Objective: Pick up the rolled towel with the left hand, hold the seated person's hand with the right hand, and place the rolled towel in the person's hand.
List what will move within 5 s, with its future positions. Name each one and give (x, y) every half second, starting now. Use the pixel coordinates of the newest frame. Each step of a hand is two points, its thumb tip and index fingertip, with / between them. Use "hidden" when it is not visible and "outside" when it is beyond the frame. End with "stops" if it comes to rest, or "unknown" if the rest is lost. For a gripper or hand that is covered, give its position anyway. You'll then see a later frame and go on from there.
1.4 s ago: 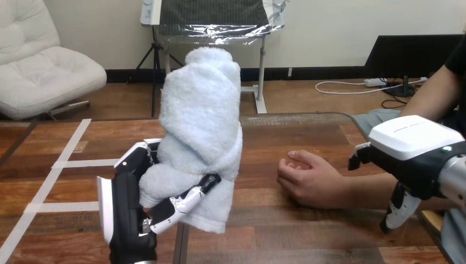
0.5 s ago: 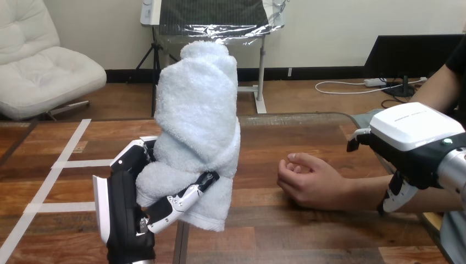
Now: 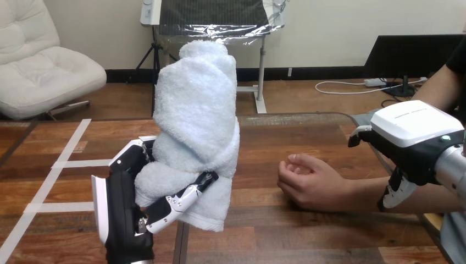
rolled light blue towel: (194, 136) (190, 136) (186, 137) (183, 137) (183, 137) (183, 137) (183, 136) (181, 136) (180, 137) (180, 133) (178, 129)
left robot hand: (216, 175)/(183, 144) (213, 175)/(179, 145) (210, 176)/(176, 146) (208, 176)/(173, 147) (208, 175)/(173, 146) (208, 175)/(173, 146) (209, 175)/(172, 146) (207, 176)/(170, 146) (206, 178)/(169, 147) (206, 176)/(168, 144) (205, 173)/(167, 141)
right robot hand: (381, 209)/(350, 146) (384, 215)/(356, 155) (388, 221)/(362, 165) (390, 226)/(367, 173) (387, 228)/(365, 176) (383, 230)/(364, 179) (379, 232)/(364, 183) (375, 231)/(361, 184) (374, 230)/(360, 183) (372, 228)/(357, 183) (369, 223)/(356, 182)

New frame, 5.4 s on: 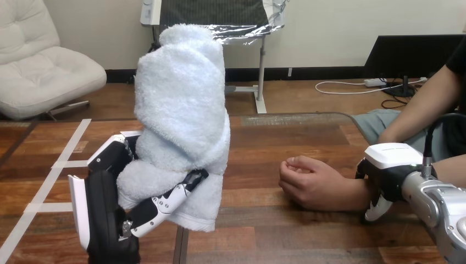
rolled light blue towel: (179, 128) (178, 128) (178, 128) (178, 127) (178, 127) (178, 127) (179, 127) (185, 129) (195, 132) (210, 135) (229, 138)
left robot hand: (205, 172)/(167, 139) (205, 172)/(166, 139) (204, 171)/(165, 139) (204, 171)/(165, 138) (204, 171)/(165, 138) (204, 171)/(165, 138) (205, 171)/(167, 138) (210, 173)/(173, 139) (218, 175)/(183, 141) (231, 178)/(198, 142) (246, 181)/(216, 142)
right robot hand: (367, 220)/(357, 181) (366, 217)/(360, 179) (368, 214)/(363, 177) (368, 214)/(364, 176) (370, 214)/(366, 176) (371, 214)/(369, 175) (371, 213)/(370, 172) (372, 205)/(372, 162) (370, 197)/(372, 150) (366, 189)/(368, 137) (361, 184)/(363, 129)
human hand: (288, 160)/(283, 165) (289, 160)/(284, 163) (290, 158)/(285, 163) (291, 158)/(284, 162) (292, 158)/(284, 162) (293, 157)/(285, 162) (293, 154)/(283, 160) (292, 143)/(276, 152) (290, 130)/(274, 142) (288, 116)/(279, 129) (284, 109)/(286, 118)

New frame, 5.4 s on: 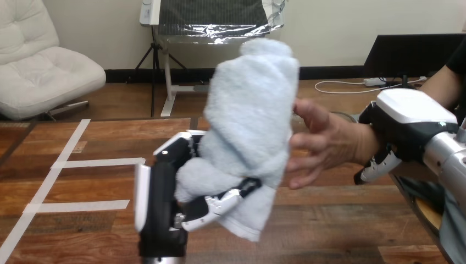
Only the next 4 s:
rolled light blue towel: (244, 139) (264, 144) (270, 150) (275, 154) (279, 157) (281, 157) (283, 157) (289, 156) (297, 146)
left robot hand: (259, 182)/(232, 141) (277, 189)/(252, 147) (285, 193)/(259, 151) (293, 196)/(266, 156) (297, 198)/(271, 158) (298, 197)/(272, 158) (300, 196)/(274, 158) (304, 196)/(280, 157) (315, 198)/(280, 139)
right robot hand: (358, 180)/(360, 125) (354, 176)/(355, 121) (354, 177)/(355, 122) (354, 179)/(355, 123) (355, 180)/(356, 124) (356, 180)/(357, 123) (358, 179)/(357, 123) (362, 180)/(358, 121) (364, 181)/(360, 112)
human hand: (287, 106)/(295, 104) (295, 103)/(308, 93) (299, 102)/(298, 96) (302, 102)/(290, 99) (305, 103)/(293, 100) (307, 102)/(296, 100) (309, 102)/(299, 99) (314, 101)/(305, 98) (322, 91)/(315, 85)

